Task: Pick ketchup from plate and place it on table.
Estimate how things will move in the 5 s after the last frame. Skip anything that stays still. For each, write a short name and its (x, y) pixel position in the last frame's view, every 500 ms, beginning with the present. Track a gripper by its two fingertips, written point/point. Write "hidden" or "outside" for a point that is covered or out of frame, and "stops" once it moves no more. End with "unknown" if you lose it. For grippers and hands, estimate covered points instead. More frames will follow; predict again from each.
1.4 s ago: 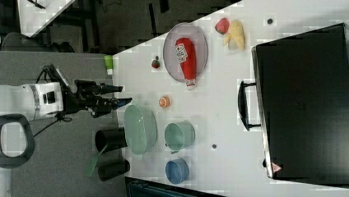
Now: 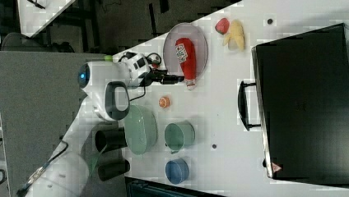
red ketchup bottle: (187, 61) (187, 61) (187, 61) (187, 61) (187, 61) (186, 65) (168, 77) (155, 90) (183, 107) (205, 115) (213, 110)
black robot gripper: (184, 79)/(178, 80) (190, 69)/(183, 70) (194, 62)/(187, 64) (194, 59)/(187, 61) (193, 56)/(187, 58) (192, 58)/(185, 61) (174, 71)/(167, 73) (160, 84)/(153, 87) (191, 103)/(183, 103) (210, 114)/(201, 113) (207, 111)/(197, 111)

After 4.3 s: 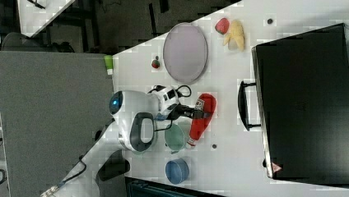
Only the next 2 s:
red ketchup bottle: (202, 118) (211, 112) (213, 110) stops
black robot gripper: (210, 115)/(202, 114) (210, 112)/(200, 112) (187, 113)/(176, 107) (156, 116)/(143, 101) (130, 118)/(115, 96)

